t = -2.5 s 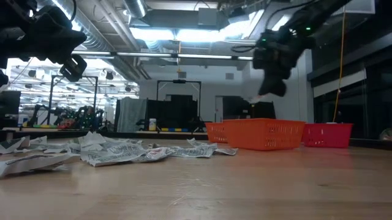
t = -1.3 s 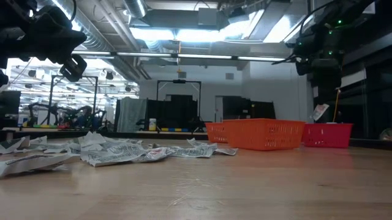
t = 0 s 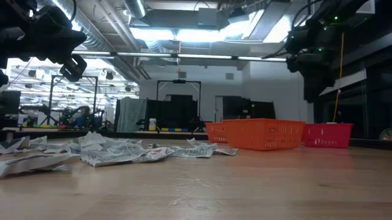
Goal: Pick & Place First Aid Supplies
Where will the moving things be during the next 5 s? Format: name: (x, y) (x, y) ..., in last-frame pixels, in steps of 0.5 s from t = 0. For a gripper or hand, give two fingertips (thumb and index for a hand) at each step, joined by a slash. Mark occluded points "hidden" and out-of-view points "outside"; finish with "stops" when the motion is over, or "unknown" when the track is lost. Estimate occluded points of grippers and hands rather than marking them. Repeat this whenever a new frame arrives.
small white packet: (197, 144) (197, 144) (197, 144) (197, 144) (197, 144) (197, 144) (199, 144) (202, 145) (186, 110) (189, 73) (201, 53)
robot's right gripper: (302, 103)/(305, 106) (267, 82)/(268, 87) (243, 67)/(240, 74) (223, 89)/(217, 94) (194, 109)/(186, 110) (194, 142)/(187, 140) (194, 144)/(188, 143) (192, 147)/(191, 147) (181, 112)/(180, 112) (175, 61)/(175, 61) (205, 67)/(205, 67)

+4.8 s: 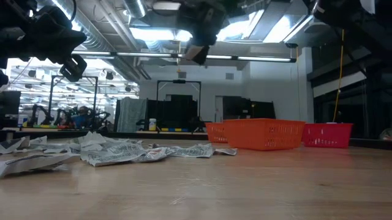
small white packet: (194, 52) (213, 54) (232, 56) (278, 74) (316, 94) (330, 107) hidden hidden hidden hidden hidden
robot's right gripper: (192, 60)/(192, 60) (216, 66)/(216, 66) (232, 64)/(232, 64) (277, 82)/(277, 82) (314, 98)/(314, 98) (320, 113)/(320, 113) (317, 114)/(318, 110) (300, 106)/(303, 112) (270, 65)/(270, 75) (229, 3)/(223, 10) (194, 43)/(188, 47)

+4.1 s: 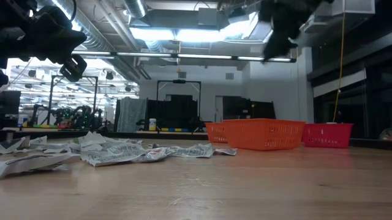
small white packet: (153, 147) (153, 147) (153, 147) (153, 147) (153, 147) (153, 147) (151, 146) (153, 145) (165, 144) (203, 123) (242, 101)
robot's right gripper: (260, 52)/(258, 61) (221, 1)/(216, 8) (189, 58)/(182, 60) (164, 109)/(159, 104) (154, 133)/(152, 123) (147, 144)/(147, 136) (157, 147)/(160, 141) (160, 146)/(161, 144) (168, 141)/(168, 141) (187, 93)/(187, 93) (232, 78)/(232, 78)

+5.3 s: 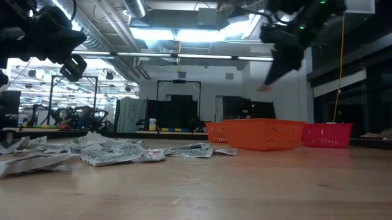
human hand: (370, 137)/(361, 136) (370, 137)/(362, 136) (371, 137)/(363, 136) (371, 137)/(363, 136) (371, 137)/(363, 136) (372, 137)/(363, 136) (375, 136)/(365, 134) (378, 128)/(371, 123) outside outside outside
robot's right gripper: (267, 86)/(267, 87) (301, 105)/(301, 105) (316, 111)/(316, 111) (316, 112)/(321, 113) (293, 104)/(300, 107) (245, 63)/(247, 70) (233, 39)/(229, 47) (231, 31)/(221, 37) (235, 73)/(220, 76) (228, 106)/(213, 106) (182, 127)/(174, 124)

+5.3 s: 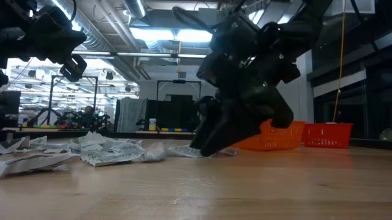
white packet with black print: (189, 152) (181, 147) (175, 116) (169, 80) (167, 20) (203, 44) (247, 73) (287, 91) (317, 98) hidden hidden
small printed sachet: (225, 151) (235, 152) stops
robot's right gripper: (197, 155)/(187, 150) (193, 157)/(190, 155) (186, 143)/(186, 143) (176, 81)/(176, 81) (183, 27)/(183, 27) (215, 48)/(215, 48) (252, 79)/(252, 79) (300, 98)/(300, 98) (322, 101)/(322, 101) (324, 101)/(330, 101) (278, 89)/(285, 95)

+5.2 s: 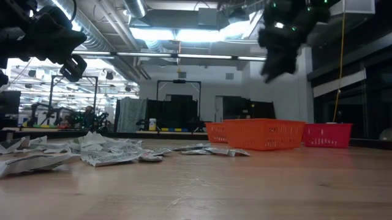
crumpled white packet: (207, 152) (207, 152) (207, 152) (207, 152) (207, 152) (208, 151) (209, 149) (185, 124) (141, 44) (129, 92) (127, 142)
robot's right gripper: (258, 74)/(260, 82) (250, 23)/(238, 32) (266, 46)/(241, 55) (211, 116)/(197, 114) (192, 141)/(182, 134) (183, 157)/(180, 152) (188, 161)/(187, 159) (162, 131)/(162, 132) (118, 30)/(118, 30) outside outside

